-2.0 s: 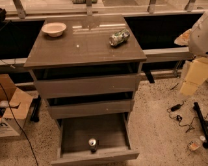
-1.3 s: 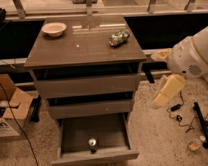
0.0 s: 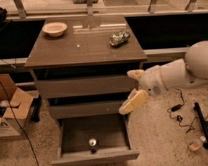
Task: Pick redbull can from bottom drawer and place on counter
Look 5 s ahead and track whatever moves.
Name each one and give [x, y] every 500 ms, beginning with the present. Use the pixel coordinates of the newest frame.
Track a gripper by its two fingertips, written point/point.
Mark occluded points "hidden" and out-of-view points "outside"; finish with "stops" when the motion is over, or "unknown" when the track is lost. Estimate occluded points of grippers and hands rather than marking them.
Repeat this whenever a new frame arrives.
robot gripper with yellow fingers: [128, 73]/[121, 112] [124, 82]/[117, 117] [120, 91]/[113, 122] [116, 98]/[107, 127] [112, 105]/[103, 132] [111, 110]/[101, 136] [110, 113]/[100, 137] [108, 117]/[98, 140] [106, 122]/[96, 142] [106, 123]/[93, 142] [105, 126]/[92, 145]

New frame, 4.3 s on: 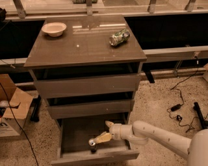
silver Red Bull can: [93, 145] [93, 145] [93, 145] [93, 145] [93, 145] [93, 145] [93, 144] [95, 139] [100, 133] [106, 124] [109, 110]
robot gripper with yellow fingers: [106, 122]/[92, 142] [105, 125]/[92, 144] [103, 128]/[90, 148] [100, 131]/[87, 150] [98, 134]/[85, 153] [95, 137]/[86, 149] [90, 138]/[87, 143] [93, 132]/[90, 137] [99, 125]/[96, 131] [103, 116]/[101, 124] [105, 101]/[104, 112]

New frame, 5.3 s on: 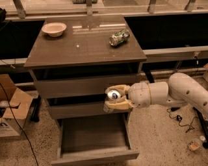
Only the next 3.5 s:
silver Red Bull can: [111, 101] [111, 97] [109, 81] [104, 57] [98, 40] [94, 30] [93, 30] [91, 32]
robot gripper with yellow fingers: [106, 91]/[106, 103] [106, 88]/[105, 101] [102, 73]/[103, 86] [96, 49]/[98, 63] [90, 31]/[93, 46] [86, 22]/[90, 37] [84, 22]/[87, 36] [83, 24]/[85, 38]

